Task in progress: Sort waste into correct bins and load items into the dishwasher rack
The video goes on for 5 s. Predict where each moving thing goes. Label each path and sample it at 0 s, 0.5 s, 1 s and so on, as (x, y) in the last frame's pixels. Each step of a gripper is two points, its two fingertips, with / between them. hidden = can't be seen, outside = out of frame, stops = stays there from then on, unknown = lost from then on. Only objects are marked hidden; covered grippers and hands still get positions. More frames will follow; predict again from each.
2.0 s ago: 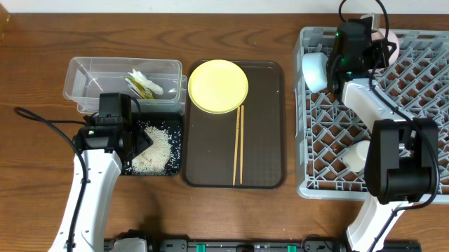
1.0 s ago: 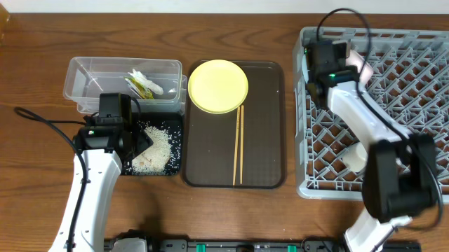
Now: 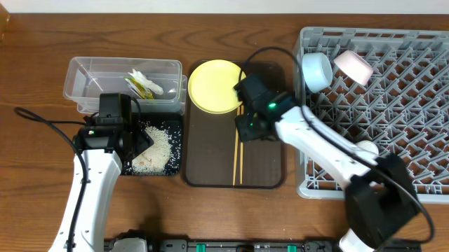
wooden chopstick: (241, 145) (243, 145) (255, 146) (284, 121) (315, 133) hidden hidden hidden hidden hidden hidden
robot's right gripper: (241, 131)/(257, 128) (242, 146)/(256, 145) (256, 147)/(256, 147) (285, 117)/(285, 117) (315, 127)/(315, 127) (302, 116)/(316, 116) (249, 114)/(267, 109) (237, 141)/(248, 139) (242, 140)/(252, 139) (235, 137)/(245, 136) (240, 136)/(249, 135)

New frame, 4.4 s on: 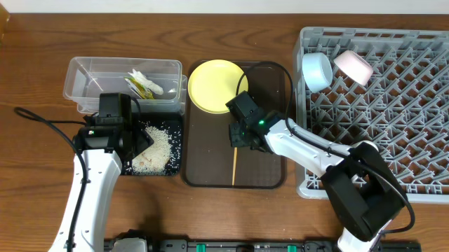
wooden chopstick: (236, 146) (237, 146) (239, 146) (247, 143) (285, 128) (307, 132) (314, 137) stops
yellow plate: (218, 86) (218, 86) (218, 86) (218, 86) (218, 86) (218, 86) (218, 86) (218, 86) (220, 89) (237, 93) (284, 92)
robot's right gripper: (235, 136)/(245, 135) (240, 136)/(249, 136) (233, 139)/(242, 138) (240, 141)/(243, 141) (281, 113)/(281, 113) (323, 123)/(323, 123) (305, 103)/(316, 104) (253, 77)/(266, 75) (240, 98)/(250, 97) (260, 101)/(260, 101) (312, 82)/(312, 82)

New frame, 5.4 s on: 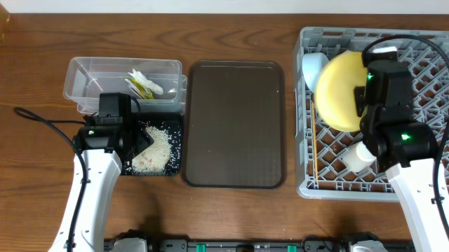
yellow plate: (346, 91) (345, 104) (343, 108) stops
robot's left gripper: (114, 157)/(141, 138) (114, 157)/(141, 138) (117, 154)/(145, 137) (134, 154)/(164, 147) (117, 160)/(157, 156) stops
robot's right gripper: (389, 82)/(389, 82) (387, 88)/(387, 88) (349, 92)/(371, 92) (338, 118)/(375, 126) (342, 148)/(381, 154) (342, 162)/(382, 169) (340, 174)/(379, 181) (342, 145)/(382, 147) (332, 144)/(371, 143) stops

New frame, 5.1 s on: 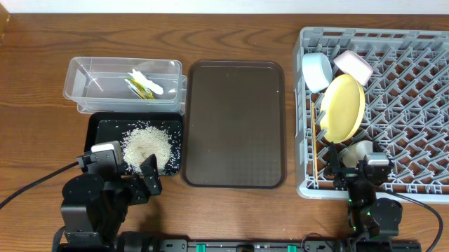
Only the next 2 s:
robot's left gripper: (115, 163)/(156, 159) (119, 158)/(158, 156) (121, 142)/(160, 142) (125, 145)/(163, 144) (125, 145)/(163, 144)

